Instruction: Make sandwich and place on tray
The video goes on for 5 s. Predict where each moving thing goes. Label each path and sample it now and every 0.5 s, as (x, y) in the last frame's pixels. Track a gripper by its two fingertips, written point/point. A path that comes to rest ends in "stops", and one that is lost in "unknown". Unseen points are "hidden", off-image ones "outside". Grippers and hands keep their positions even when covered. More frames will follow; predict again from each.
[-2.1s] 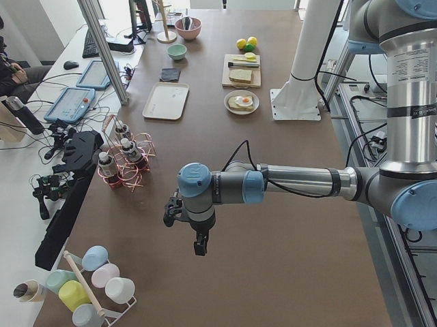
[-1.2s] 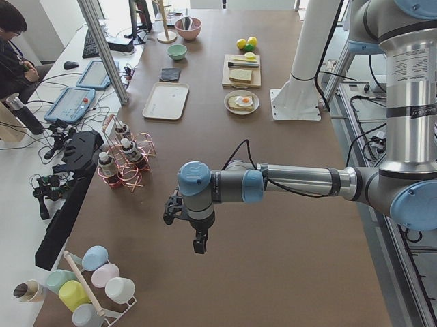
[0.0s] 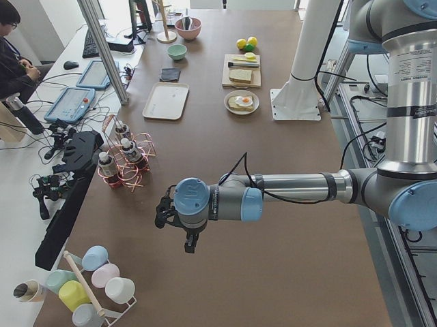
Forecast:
robot's left gripper: (193, 245)/(198, 219) (188, 236)/(195, 210) (193, 221)/(201, 196) (184, 200)/(192, 176) (187, 181)/(195, 160) (197, 161)/(203, 142) (206, 143)/(210, 125) (210, 131)/(214, 115) stops
robot's right gripper: (225, 11)/(224, 5) (224, 10)/(223, 5) (221, 9)/(219, 3) (219, 11)/(217, 7) (218, 22)/(216, 18) (218, 40)/(218, 36) (223, 55)/(224, 51) (229, 66)/(231, 62) (233, 71)/(234, 67) (235, 72)/(236, 69) (236, 73)/(237, 69)

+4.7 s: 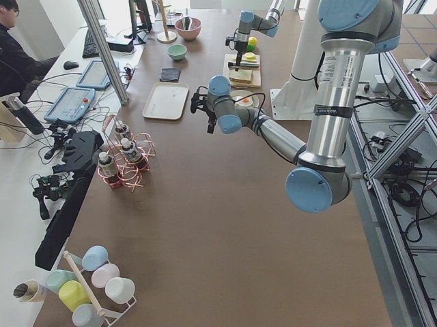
plain bread slice: (240, 76) (240, 76) (240, 76) (240, 76) (239, 76) (237, 70) (241, 79) (242, 86) (242, 92) (242, 97) (242, 99)
robot's right gripper: (235, 72)/(236, 69) (236, 74)/(237, 70) (236, 74)/(237, 71) (236, 74)/(236, 73) (235, 69)/(235, 69) (234, 64)/(234, 64) (236, 73)/(236, 73) (242, 86)/(242, 86) (241, 90)/(241, 90) (238, 91)/(238, 91) (237, 93)/(237, 93)

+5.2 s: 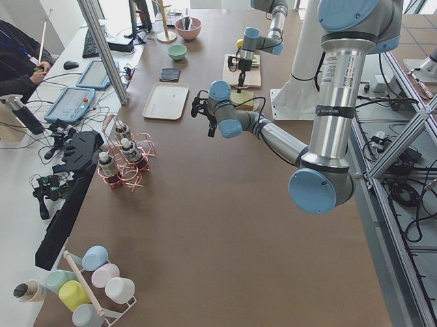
robot's left gripper: (211, 135)/(214, 119) (210, 135)/(214, 119) (211, 134)/(215, 118) (218, 123)/(221, 107) (225, 114)/(227, 99) (228, 112)/(230, 98) (237, 120)/(239, 107) (237, 121)/(239, 109) (238, 120)/(239, 112) (239, 120)/(240, 113) (240, 115)/(240, 115)
robot's right gripper: (237, 93)/(237, 93) (236, 92)/(236, 90) (225, 77)/(226, 75) (211, 60)/(214, 56) (217, 36)/(218, 31) (226, 20)/(224, 13) (232, 14)/(230, 8) stops

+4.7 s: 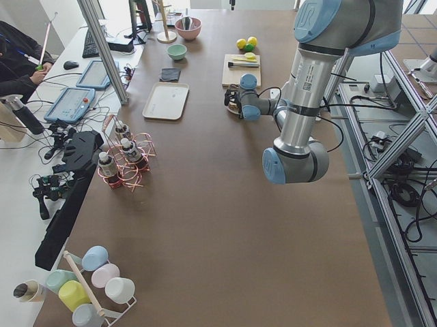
plain bread slice: (241, 99) (236, 96) (230, 94) (212, 90) (193, 87) (182, 89) (171, 91) (163, 94) stops
round plate with egg-topped bread: (242, 102) (237, 100) (232, 97) (214, 94) (194, 91) (183, 92) (172, 94) (164, 96) stops
robot's left gripper: (240, 119)/(241, 113) (240, 115)/(240, 114) (233, 112)/(233, 112) (214, 106)/(214, 106) (190, 103)/(190, 103) (174, 102)/(174, 101) (168, 104)/(168, 103) (163, 105)/(163, 105) (161, 109)/(161, 101) (161, 110)/(162, 96) (179, 130)/(181, 114)

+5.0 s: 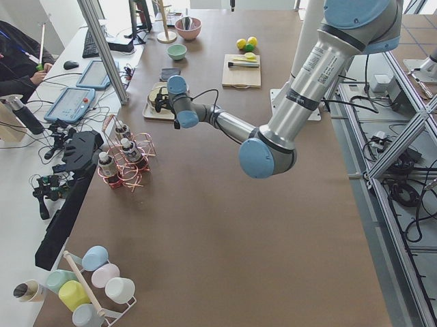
robot's left gripper: (178, 128)/(180, 112) (181, 161)/(188, 144) (172, 200)/(184, 180) (180, 240)/(191, 217) (196, 252)/(204, 227) (202, 252)/(208, 227) (205, 255)/(211, 229) (206, 258)/(212, 232) stops
robot's right gripper: (232, 14)/(231, 8) (230, 13)/(229, 7) (226, 12)/(225, 7) (223, 11)/(222, 5) stops

